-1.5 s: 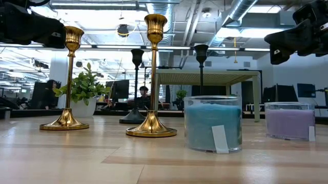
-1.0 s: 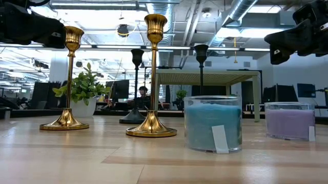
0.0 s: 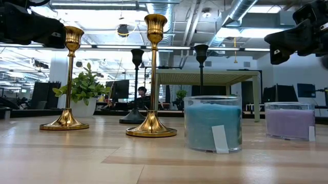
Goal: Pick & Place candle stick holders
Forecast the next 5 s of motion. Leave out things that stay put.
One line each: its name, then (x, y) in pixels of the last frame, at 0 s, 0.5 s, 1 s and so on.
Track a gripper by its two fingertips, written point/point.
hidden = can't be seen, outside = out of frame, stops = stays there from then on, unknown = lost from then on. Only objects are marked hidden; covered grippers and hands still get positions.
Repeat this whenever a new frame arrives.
robot's left gripper: (58, 23)/(57, 23) (58, 23)/(57, 23) (58, 23)/(57, 23) (58, 22)/(57, 22) (58, 20)/(57, 19) (58, 19)/(57, 19) (58, 17)/(57, 17) (69, 35)/(68, 35) (70, 77)/(70, 77) (57, 87)/(57, 87) (67, 76)/(62, 72)

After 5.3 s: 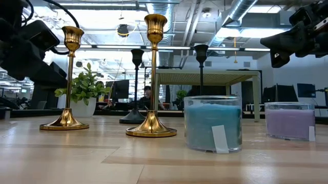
short gold candlestick holder: (69, 79) (69, 79) (69, 79) (71, 75) (81, 59) (100, 40) (116, 30) (132, 22) (147, 14) (151, 11) (151, 10)
robot's left gripper: (68, 85)/(58, 78) (69, 95)/(59, 89) (74, 90)/(63, 82) (76, 102)/(68, 97) (84, 74)/(83, 73) (106, 58)/(106, 57) (118, 19)/(118, 18) (133, 13)/(133, 12) (153, 19)/(153, 19) stops
robot's right gripper: (261, 42)/(261, 42) (261, 42)/(261, 42) (261, 42)/(261, 42) (261, 42)/(261, 42) (261, 42)/(261, 42) (259, 42)/(259, 42) (257, 43)/(257, 43) (262, 13)/(262, 13) (238, 2)/(238, 2) outside outside

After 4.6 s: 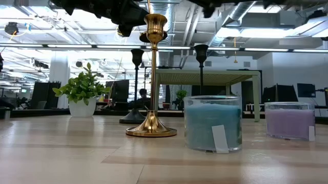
short gold candlestick holder: (151, 10) (151, 10) (151, 11) (151, 11) (155, 13) (177, 20) (195, 31) (205, 42) (215, 54) (219, 59) (216, 60)
robot's left gripper: (154, 20)/(154, 19) (154, 19)/(154, 18) (154, 20)/(154, 20) (154, 21)/(154, 20) (153, 20)/(153, 17) (138, 13)/(138, 10) (128, 2)/outside (126, 7)/(125, 3) (125, 12)/(124, 10) stops
robot's right gripper: outside outside/(159, 4) outside outside (149, 7)/(149, 7) (173, 12)/(173, 12) (203, 27)/(203, 27) (210, 50)/(210, 50) (215, 56)/(215, 56) (216, 59)/(216, 59) (213, 67)/(215, 68)

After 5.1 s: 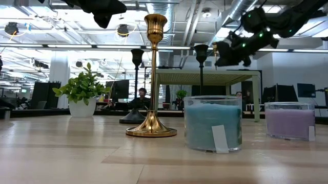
black candlestick holder: (201, 85) (201, 85) (201, 85) (201, 85) (201, 85) (199, 85) (198, 83) (197, 70) (196, 42) (195, 45) (193, 49)
robot's right gripper: (213, 64)/(216, 65) (230, 58)/(232, 59) (245, 45)/(243, 49) (230, 65)/(228, 68) (212, 93)/(210, 95) (198, 86)/(197, 88) (195, 84)/(195, 85) (197, 73)/(197, 73) (192, 34)/(192, 34) (192, 41)/(192, 41) (186, 51)/(186, 51)

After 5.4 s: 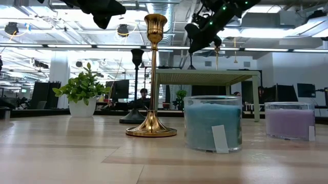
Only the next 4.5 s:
robot's right gripper: (189, 51)/(189, 51) (187, 52)/(187, 52) (189, 54)/(189, 54) (191, 56)/(191, 56) (192, 56)/(192, 56) (191, 57)/(193, 57) (192, 58)/(194, 59) (194, 51)/(195, 52) (202, 58)/(204, 59) (203, 46)/(203, 46)

